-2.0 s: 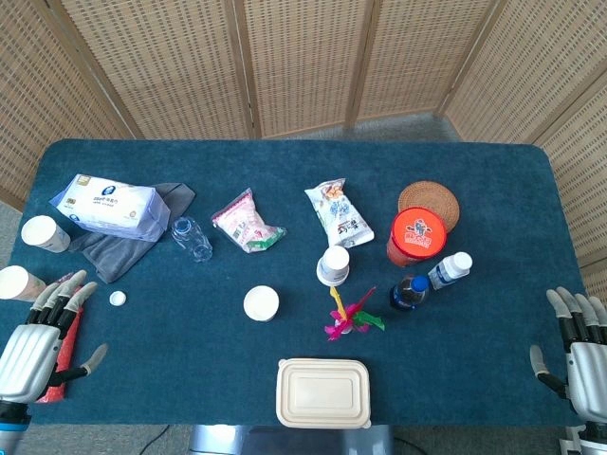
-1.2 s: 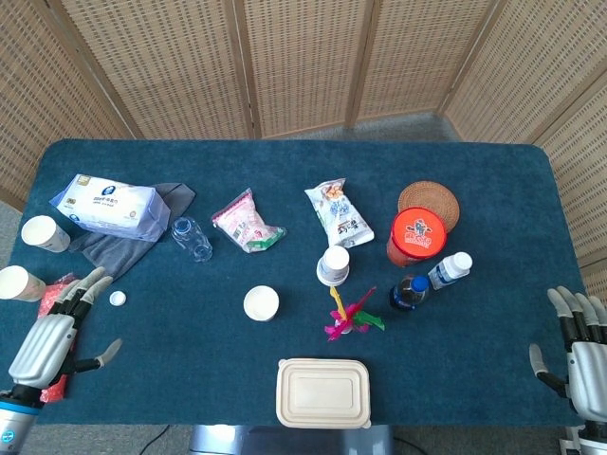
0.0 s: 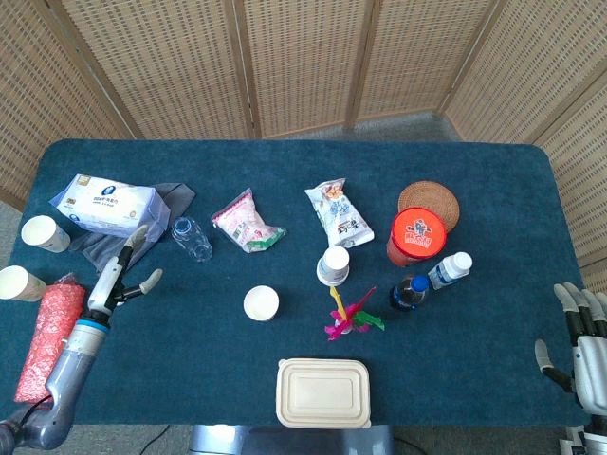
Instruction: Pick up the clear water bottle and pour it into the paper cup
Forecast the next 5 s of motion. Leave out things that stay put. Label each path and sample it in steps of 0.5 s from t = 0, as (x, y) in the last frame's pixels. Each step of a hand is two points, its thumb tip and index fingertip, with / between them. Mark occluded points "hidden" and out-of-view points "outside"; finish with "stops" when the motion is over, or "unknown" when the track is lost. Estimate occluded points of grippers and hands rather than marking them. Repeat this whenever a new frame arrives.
clear water bottle: (193, 240) (193, 240) (193, 240) (195, 241) (195, 237) (192, 232) (199, 247) (210, 260) (223, 263) (230, 264) (235, 261)
left hand: (160, 271)/(146, 227) (180, 256)/(169, 216) (193, 250)/(179, 209) (196, 251)/(187, 219) (196, 247)/(190, 217) (190, 246)/(196, 215) (193, 259)/(210, 231) (205, 269)/(228, 245) (218, 270)/(242, 250) (223, 271)/(249, 254) (229, 270)/(255, 255)
right hand: (539, 341)/(557, 285) (551, 345)/(571, 289) (553, 346)/(575, 290) (560, 352)/(584, 296) (567, 356)/(592, 300) (562, 355)/(586, 298) (558, 355)/(582, 300) (564, 358)/(591, 303) (566, 360)/(596, 307) (569, 362)/(599, 310) (570, 363)/(601, 311)

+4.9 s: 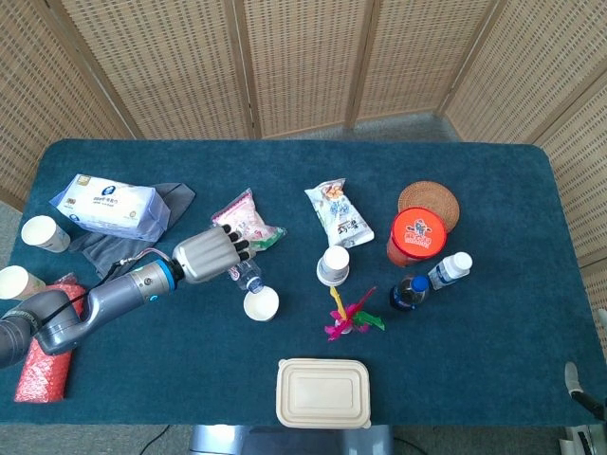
clear water bottle: (235, 262) (235, 260) (237, 258) (239, 255) (241, 253) (242, 252) (240, 254) (235, 255) (229, 253) (211, 247) (180, 246)
left hand: (228, 270)/(254, 254) (232, 270)/(257, 258) (234, 269)/(259, 260) (237, 268)/(261, 262) (240, 267)/(262, 263) (241, 266)/(263, 264) (238, 267)/(262, 261) (231, 267)/(254, 256) (220, 265)/(246, 241) (210, 261)/(224, 227) (180, 258)/(176, 226)
right hand: (570, 363)/(600, 311) (572, 364)/(604, 313) (572, 366)/(605, 315) (573, 367)/(605, 317) (574, 369)/(605, 319) (572, 369)/(605, 319) (571, 370)/(605, 319) (569, 369)/(601, 318) (561, 366)/(591, 313) (553, 362)/(580, 308) (534, 355)/(556, 300)

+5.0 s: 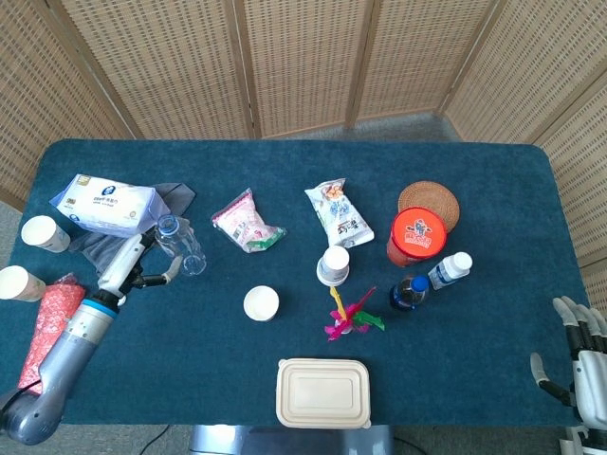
clear water bottle: (180, 246) (165, 263) (168, 276) (185, 276) (199, 274) stops
left hand: (180, 258)/(176, 226) (163, 275)/(161, 243) (166, 287)/(169, 257) (184, 287)/(189, 255) (197, 286)/(205, 253) (199, 286)/(207, 251) (196, 290)/(203, 250) (193, 292)/(199, 248) (175, 291)/(179, 244) (134, 299)/(138, 253) (95, 322)/(96, 271)
right hand: (534, 355)/(556, 300) (524, 351)/(543, 296) (526, 353)/(545, 297) (534, 353)/(555, 298) (540, 355)/(564, 300) (544, 356)/(567, 302) (544, 355)/(568, 301) (543, 354)/(567, 299) (541, 351)/(565, 296) (546, 345)/(568, 290) (552, 344)/(570, 289)

